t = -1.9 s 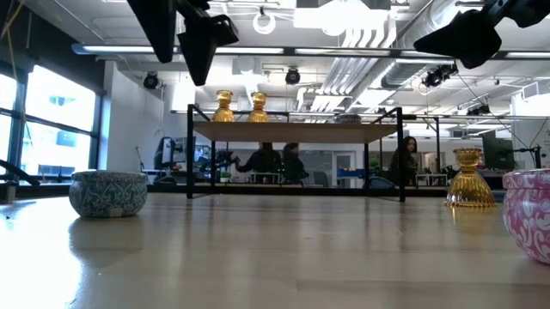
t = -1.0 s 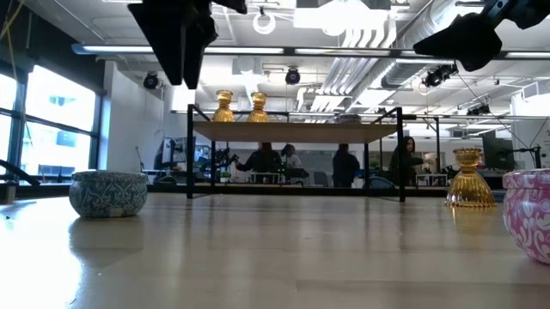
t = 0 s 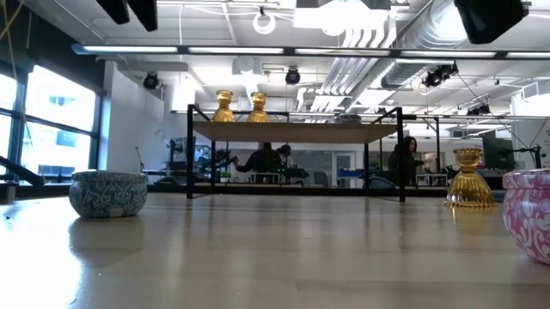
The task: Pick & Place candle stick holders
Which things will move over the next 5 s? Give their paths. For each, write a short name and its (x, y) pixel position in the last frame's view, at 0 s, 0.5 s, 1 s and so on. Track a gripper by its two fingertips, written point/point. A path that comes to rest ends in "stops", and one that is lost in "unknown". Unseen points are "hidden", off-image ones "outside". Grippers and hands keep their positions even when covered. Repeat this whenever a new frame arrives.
robot's left gripper: (152, 30)/(124, 24) (133, 20)/(92, 3) outside outside outside outside outside outside outside (110, 18)/outside (105, 41)/(58, 24)

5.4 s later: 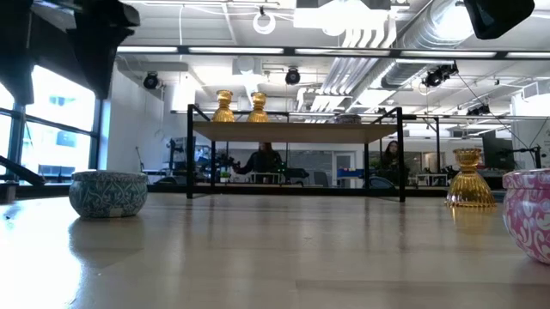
teal patterned round tin: (108, 194) (108, 194) (103, 194) (90, 195) (85, 195) (78, 189) (72, 183) (100, 124) (175, 21) (223, 48) (265, 65)
robot's left gripper: (101, 95)/(29, 100) (127, 139)/(62, 143) (129, 179)/(67, 178) (127, 187)/(58, 179) (111, 202)/(36, 199) (112, 204)/(53, 199) (108, 204)/(55, 200) (116, 149)/(67, 137) (205, 20)/outside (249, 44)/(240, 23) (277, 82)/(271, 69)

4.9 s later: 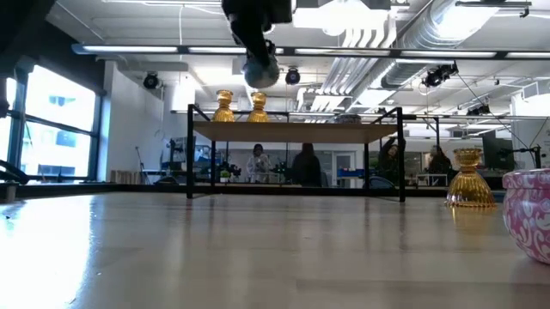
teal patterned round tin: (261, 70) (279, 46) (275, 44) (281, 64) (287, 85) (292, 96) (295, 103) (298, 109) (299, 111) (301, 115) (301, 117)
robot's left gripper: (272, 78)/(266, 65) (291, 58)/(282, 43) (287, 56)/(277, 39) (290, 81)/(280, 67) (297, 88)/(291, 80) (301, 109)/(296, 102) (303, 114)/(299, 110) (307, 112)/(304, 110) (307, 112)/(306, 109) (305, 113)/(307, 110) (317, 104)/(318, 108)
robot's right gripper: outside outside outside outside outside/(392, 3) outside/(393, 8) outside/(393, 9) outside/(393, 13) outside/(393, 16) stops

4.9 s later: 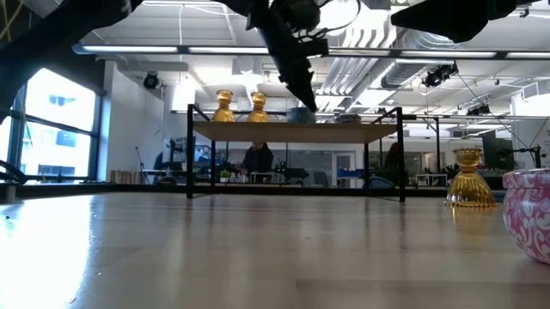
robot's left gripper: (312, 107)/(313, 110) (331, 63)/(330, 72) (281, 19)/outside outside outside outside outside (117, 22)/outside (138, 50)/(161, 24) (227, 77)/(229, 90) outside
robot's right gripper: outside/(393, 18) outside/(394, 19) outside/(394, 20) outside outside outside outside outside outside/(405, 5) outside outside

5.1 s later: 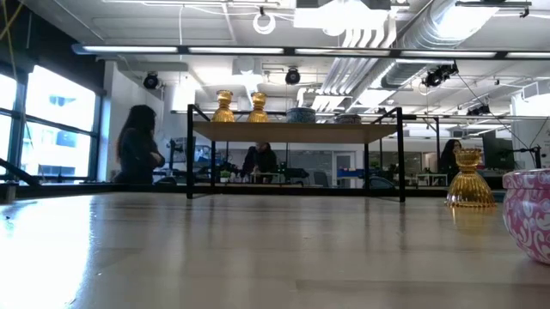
robot's left gripper: outside outside (196, 35)/(184, 21) (191, 86)/(183, 76) (193, 95)/(183, 88) (193, 117)/(183, 110) (192, 115)/(175, 100) (191, 116)/(172, 96) (190, 118)/(171, 98) (189, 121)/(170, 101) (188, 116)/(164, 93)
robot's right gripper: outside outside (384, 27)/(409, 19) (356, 77)/(370, 76) (370, 84)/(384, 77) (386, 95)/(400, 85) (377, 96)/(389, 91) (369, 90)/(381, 89) (368, 90)/(377, 90) (368, 89)/(375, 92) (361, 75)/(365, 85)

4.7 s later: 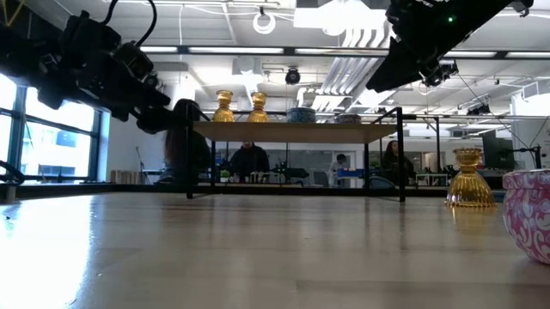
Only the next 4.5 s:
robot's right gripper: (367, 89)/(375, 92) (361, 77)/(366, 85) (393, 88)/(402, 101) (424, 83)/(433, 102) (443, 114)/(463, 125) (464, 142)/(487, 143) (461, 146)/(485, 145) (458, 154)/(481, 150) (455, 161)/(477, 155) (456, 163)/(477, 158)

